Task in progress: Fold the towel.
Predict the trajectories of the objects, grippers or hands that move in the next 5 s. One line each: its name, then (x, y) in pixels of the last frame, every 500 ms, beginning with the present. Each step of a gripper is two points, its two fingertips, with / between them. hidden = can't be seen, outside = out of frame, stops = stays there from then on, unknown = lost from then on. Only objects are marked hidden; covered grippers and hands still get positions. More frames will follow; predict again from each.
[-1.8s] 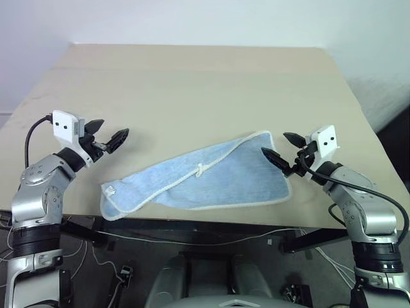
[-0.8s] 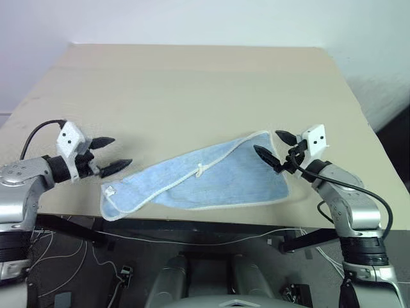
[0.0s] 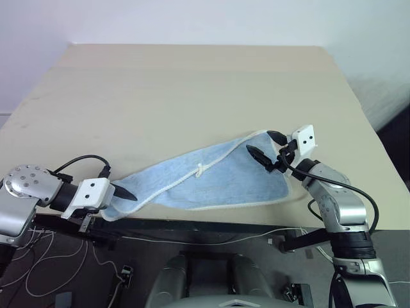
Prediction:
light blue towel: (206, 178) (206, 178) (206, 178) (206, 178) (207, 177) (207, 169) (207, 167) (206, 168) (204, 165) (202, 133) (204, 77)
left gripper: (137, 200)/(120, 236) (135, 198)/(124, 230) (133, 196)/(126, 222) (136, 196)/(131, 212) (139, 195)/(138, 200) (135, 163)/(136, 166) (131, 171)/(133, 175) (127, 183)/(129, 187) (123, 173)/(124, 176) (118, 118)/(119, 121) (109, 58)/(111, 60)
right gripper: (266, 132)/(246, 145) (268, 133)/(248, 146) (270, 133)/(249, 147) (271, 133)/(250, 146) (271, 133)/(250, 146) (272, 122)/(252, 140) (269, 117)/(253, 139) (259, 123)/(250, 141) (258, 124)/(256, 134) (277, 91)/(278, 96) (303, 45)/(303, 51)

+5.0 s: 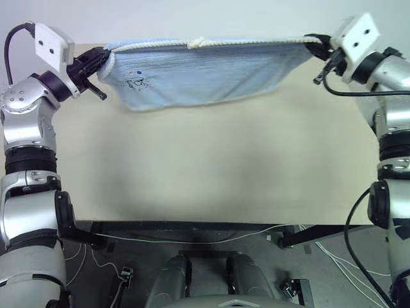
light blue towel: (205, 72) (197, 151) (193, 153) (194, 151) (195, 150) (195, 150) (195, 150) (195, 150) (194, 150) (194, 149) (206, 148)
left gripper: (109, 50)/(110, 53) (115, 163)/(116, 166) (113, 139)/(115, 142) (123, 135)/(126, 140) (122, 126)/(129, 135) (114, 114)/(128, 128) (107, 102)/(127, 121) (143, 123)/(157, 147) (163, 132)/(174, 157) (167, 133)/(179, 158) (168, 133)/(180, 158)
right gripper: (305, 37)/(304, 43) (283, 160)/(280, 166) (276, 141)/(272, 146) (272, 138)/(269, 144) (279, 135)/(273, 141) (293, 131)/(281, 135) (307, 128)/(290, 130) (290, 164)/(281, 155) (277, 173)/(270, 156) (272, 165)/(269, 149) (291, 158)/(289, 150)

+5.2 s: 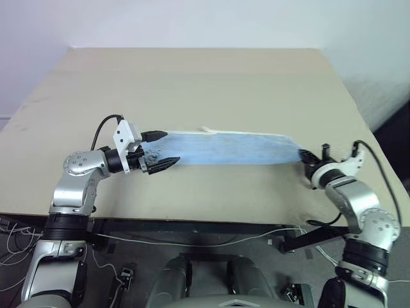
light blue towel: (211, 148) (234, 148) (217, 149) (215, 149) (215, 150) (214, 150) (214, 150) (216, 150) (218, 151) (221, 151) (213, 148)
left gripper: (168, 133)/(180, 158) (173, 134)/(186, 158) (174, 133)/(188, 158) (174, 135)/(187, 159) (163, 143)/(179, 154) (160, 163)/(174, 157) (160, 166)/(168, 154) (157, 170)/(163, 160) (160, 164)/(165, 156) (163, 158)/(166, 152) (183, 149)/(186, 147)
right gripper: (300, 155)/(299, 150) (311, 124)/(309, 119) (231, 144)/(228, 142) (226, 149)/(222, 144) (253, 133)/(246, 135) (243, 141)/(241, 142) (245, 117)/(243, 119) (245, 118)/(243, 120) (245, 120)/(243, 122) (245, 122)/(243, 123) (254, 122)/(253, 124)

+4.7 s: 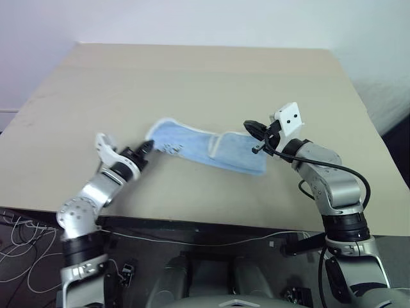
light blue towel: (208, 147) (216, 149) (221, 150) (221, 149) (221, 149) (221, 150) (220, 150) (217, 150) (212, 151) (264, 136) (299, 134)
left gripper: (151, 144)/(154, 141) (205, 152)/(207, 151) (234, 156)/(237, 159) (212, 136)/(219, 140) (203, 133)/(209, 137) (195, 142)/(198, 143) (176, 135)/(178, 137) (175, 141)/(177, 142) (178, 144)/(180, 145) (182, 146)/(184, 147) (188, 148)/(190, 149)
right gripper: (245, 121)/(243, 123) (261, 122)/(259, 124) (268, 124)/(266, 126) (254, 127)/(252, 129) (240, 139)/(237, 141) (241, 149)/(236, 151) (253, 147)/(244, 145) (240, 155)/(232, 147) (223, 156)/(219, 151) (275, 141)/(272, 136) (309, 142)/(307, 137)

